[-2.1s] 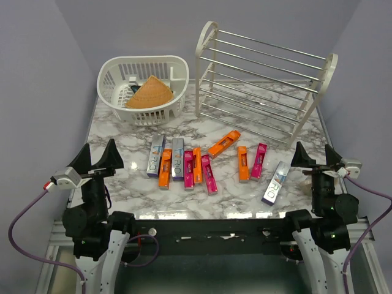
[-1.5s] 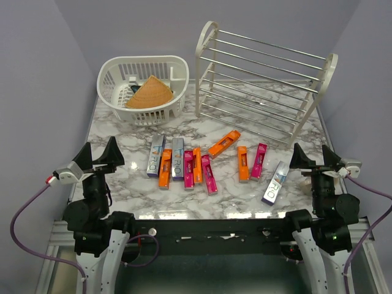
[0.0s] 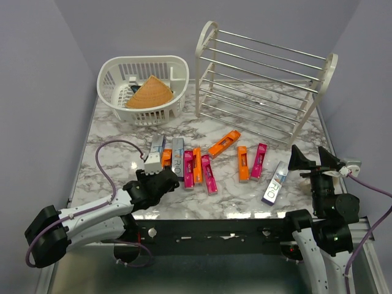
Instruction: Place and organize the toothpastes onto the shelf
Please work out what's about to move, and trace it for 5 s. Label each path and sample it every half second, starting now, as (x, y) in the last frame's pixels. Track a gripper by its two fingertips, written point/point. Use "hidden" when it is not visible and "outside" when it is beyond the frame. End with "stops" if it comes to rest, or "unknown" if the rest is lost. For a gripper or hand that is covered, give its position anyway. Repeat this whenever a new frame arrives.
orange toothpaste box: (165, 169) (165, 169) (165, 169) (169, 162) (186, 137) (207, 111) (217, 102) (218, 99) (217, 99) (216, 100) (214, 100)
robot's left gripper: (151, 182)/(168, 180) (155, 183)/(169, 181) (160, 182)/(167, 181) (161, 178)/(168, 177) (177, 152)/(183, 154) (200, 123)/(205, 125) (208, 112)/(213, 114) (206, 108)/(212, 109) (206, 107)/(212, 109) (202, 107)/(215, 111) (200, 113)/(211, 114)

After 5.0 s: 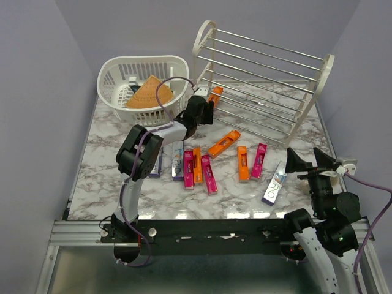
robot's left gripper: (200, 113)/(211, 114) (206, 110)/(209, 110) (207, 110)/(208, 110) (204, 113)/(205, 113) (205, 113)/(206, 113) (206, 108)/(207, 108) (198, 115)/(203, 114) (204, 114)/(217, 113) (213, 112)/(227, 112) (211, 109)/(226, 109) (209, 110)/(224, 109)

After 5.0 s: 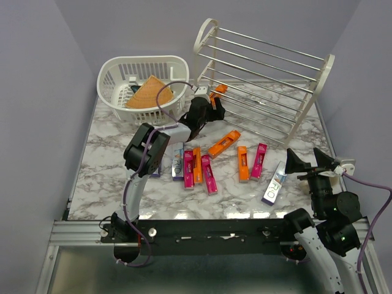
orange toothpaste box: (224, 144) (224, 144) (224, 144) (224, 144) (224, 144) (224, 144) (223, 136) (225, 121) (229, 105) stops
robot's left gripper: (209, 110)/(224, 109) (209, 116)/(227, 120) (201, 141)/(215, 151) (207, 147)/(218, 157) (208, 150)/(217, 157) (210, 152)/(217, 158) (210, 149)/(216, 153) (213, 123)/(219, 126) (216, 119)/(222, 121) (216, 115)/(223, 118) (217, 110)/(227, 115)

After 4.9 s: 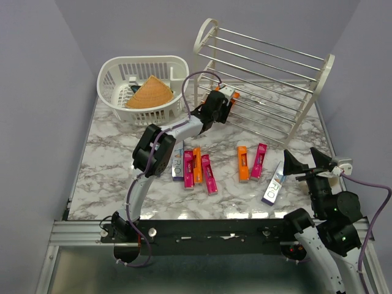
robot's left gripper: (218, 111)/(226, 114) (212, 115)/(226, 120) (215, 116)/(217, 117) (218, 119)/(218, 119) (218, 115)/(218, 115) (219, 114)/(219, 114) (206, 122)/(219, 122) (203, 150)/(223, 153) (199, 167)/(219, 170) (232, 169)/(252, 174) (230, 173)/(246, 177)

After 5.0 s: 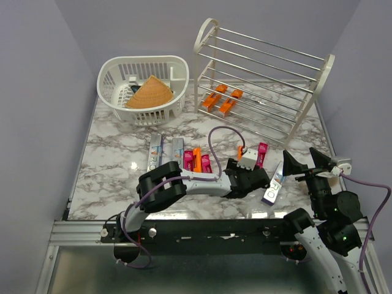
orange toothpaste box: (243, 164) (243, 164) (239, 164) (236, 159) (238, 141) (247, 114) stops
robot's left gripper: (230, 173)/(246, 177) (226, 174)/(238, 178) (228, 174)/(237, 177) (228, 173)/(234, 175) (225, 150)/(231, 153) (235, 126)/(241, 129) (237, 122)/(243, 124) (238, 121)/(245, 123) (234, 121)/(248, 124) (233, 124)/(242, 125) (241, 123)/(241, 123)

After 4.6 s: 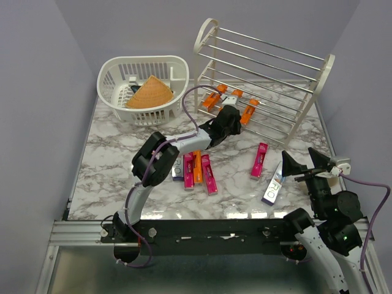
robot's left gripper: (236, 124)/(240, 125) (241, 124)/(241, 124) (242, 125)/(243, 125) (243, 122)/(243, 122) (240, 123)/(243, 123) (223, 129)/(238, 129) (195, 160)/(214, 161) (180, 166)/(201, 166) (156, 167)/(177, 163) (150, 166)/(170, 162) (150, 166)/(171, 163)
robot's right gripper: (284, 150)/(308, 146) (284, 150)/(308, 146) (284, 150)/(308, 146) (284, 150)/(309, 146) (285, 150)/(309, 147) (284, 150)/(309, 147) (284, 150)/(309, 147) (280, 154)/(303, 145) (224, 146)/(240, 140) (193, 140)/(209, 137) (189, 148)/(201, 146)

